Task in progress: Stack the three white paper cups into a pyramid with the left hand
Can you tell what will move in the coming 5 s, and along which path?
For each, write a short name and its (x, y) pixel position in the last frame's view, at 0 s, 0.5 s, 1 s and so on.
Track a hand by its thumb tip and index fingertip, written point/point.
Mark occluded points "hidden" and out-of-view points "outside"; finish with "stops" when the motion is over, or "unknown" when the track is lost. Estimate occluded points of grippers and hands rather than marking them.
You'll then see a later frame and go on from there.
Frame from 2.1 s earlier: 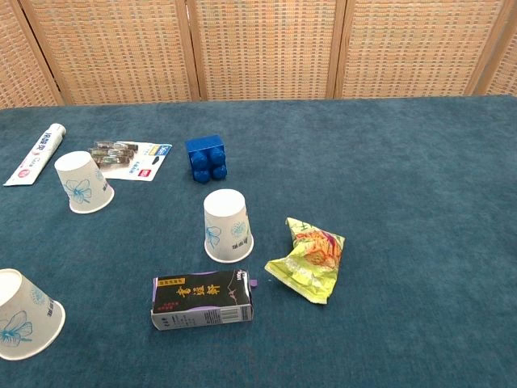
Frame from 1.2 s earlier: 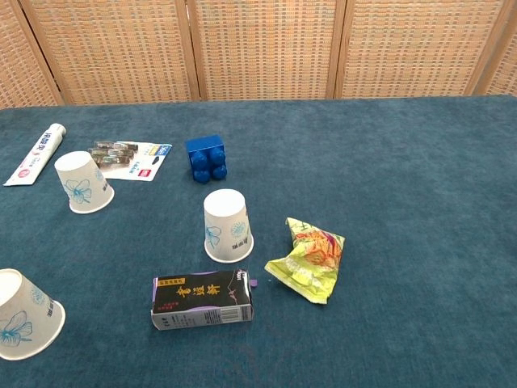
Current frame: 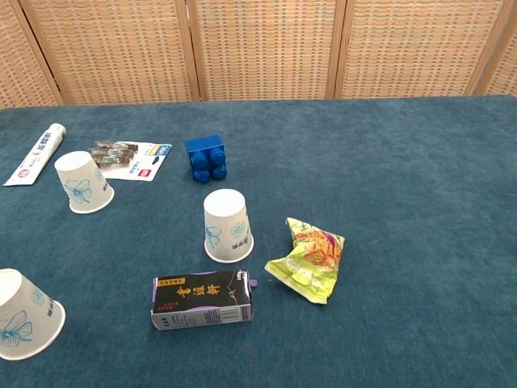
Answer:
white paper cup with blue flowers: (21, 314) (21, 314) (21, 314) (23, 310) (29, 271) (40, 223) (79, 183) (120, 178) (122, 176) (124, 180) (126, 184)
left robot hand: outside (0, 285)/(16, 232) (0, 314)/(48, 260) (0, 322)/(39, 276) (6, 285)/(38, 240) (22, 238)/(49, 195) (70, 193)/(90, 159) (114, 186)/(130, 157) (117, 183)/(131, 155) (118, 189)/(138, 152) (122, 180)/(152, 130)

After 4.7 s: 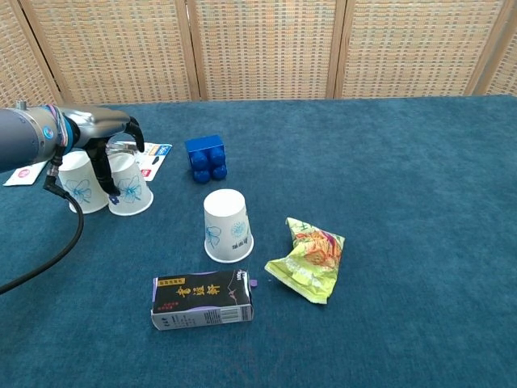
white paper cup with blue flowers: (228, 226) (228, 226) (228, 226) (228, 226) (228, 226) (225, 229) (219, 210) (179, 147) (110, 122) (89, 122) (92, 133)
left robot hand: (119, 194)/(142, 151) (124, 171)/(159, 115) (144, 163)/(190, 97) (186, 202)/(229, 141) (204, 227)/(242, 175) (210, 240)/(238, 195) (208, 221)/(231, 180) (167, 158)/(188, 116) (97, 131)/(114, 92) (77, 129)/(91, 92) (82, 140)/(95, 103)

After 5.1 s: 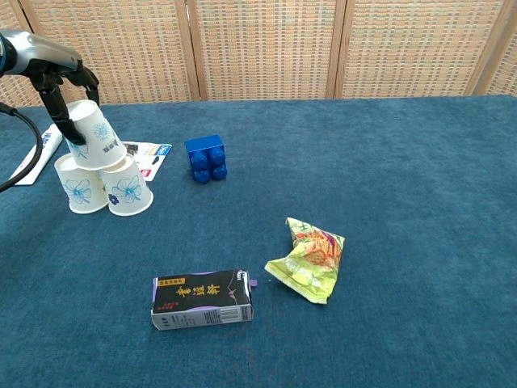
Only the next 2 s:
left robot hand: (83, 143)/(97, 106) (81, 143)/(102, 92) (82, 129)/(105, 68) (51, 114)/(99, 36) outside

